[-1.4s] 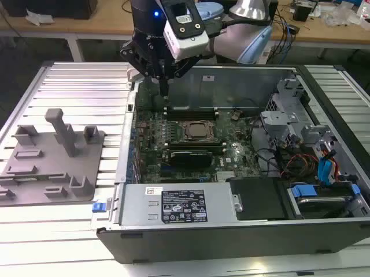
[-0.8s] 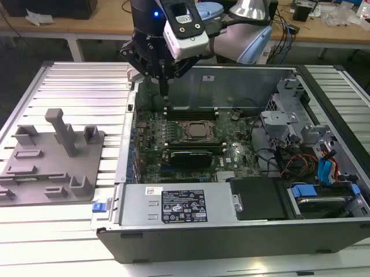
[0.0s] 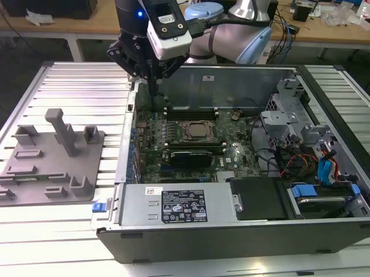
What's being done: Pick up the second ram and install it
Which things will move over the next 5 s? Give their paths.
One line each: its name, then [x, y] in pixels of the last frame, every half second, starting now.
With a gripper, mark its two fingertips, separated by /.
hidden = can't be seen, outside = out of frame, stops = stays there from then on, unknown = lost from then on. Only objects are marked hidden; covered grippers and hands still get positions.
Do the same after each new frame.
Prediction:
gripper: [154, 99]/[154, 99] [149, 99]/[149, 99] [141, 99]/[141, 99] [134, 100]/[134, 100] [125, 100]/[125, 100] [117, 100]/[117, 100] [110, 101]/[110, 101] [102, 101]/[102, 101] [91, 102]/[91, 102] [80, 102]/[80, 102] [71, 103]/[71, 103]

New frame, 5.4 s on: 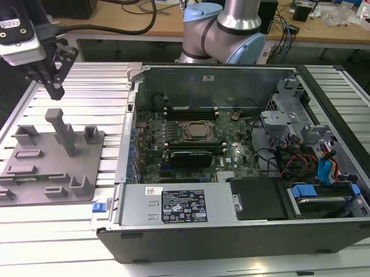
gripper: [60, 103]/[60, 103] [51, 104]/[51, 104] [40, 105]/[40, 105] [32, 109]/[32, 109] [25, 117]/[25, 117] [19, 122]/[19, 122] [14, 129]/[14, 129] [12, 135]/[12, 135] [11, 142]/[11, 142] stops

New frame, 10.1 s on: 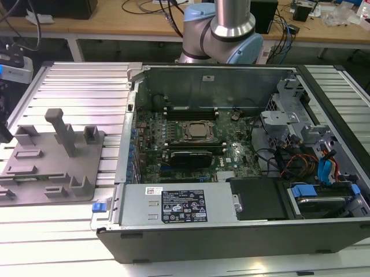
gripper: [6, 146]/[6, 146] [7, 148]/[7, 148] [10, 152]/[10, 152] [15, 159]/[15, 159] [16, 164]/[16, 164] [15, 172]/[15, 172] [18, 177]/[18, 177] [19, 178]/[18, 179] [21, 175]/[17, 185] [24, 178]/[20, 188] [25, 178]/[21, 188]

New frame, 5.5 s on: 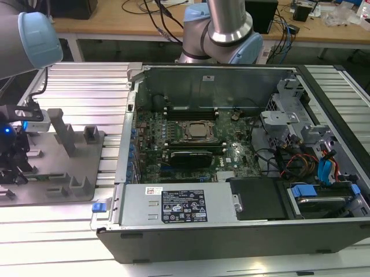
green RAM stick: [31, 178] [31, 178] [31, 178] [31, 178] [31, 178] [29, 175] [25, 170] [21, 164] [16, 156] [12, 148] [9, 142]
gripper: [25, 179]/[21, 189] [25, 181]/[22, 186] [24, 183]/[23, 185] [23, 184]/[23, 184] [23, 183]/[23, 183] [21, 181]/[21, 181] [18, 176]/[18, 176] [12, 170]/[12, 170] [4, 161]/[4, 161] outside outside

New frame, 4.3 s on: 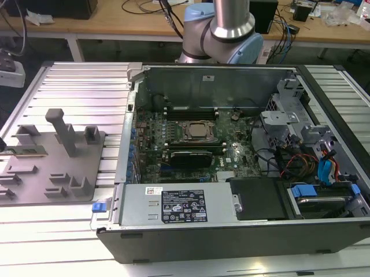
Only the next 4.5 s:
green RAM stick: [13, 151] [10, 144] [8, 138] [6, 133] [5, 128] [3, 122] [3, 112] [2, 100] [1, 92] [1, 88]
gripper: [0, 157]/[0, 157] outside outside outside outside outside outside outside outside outside

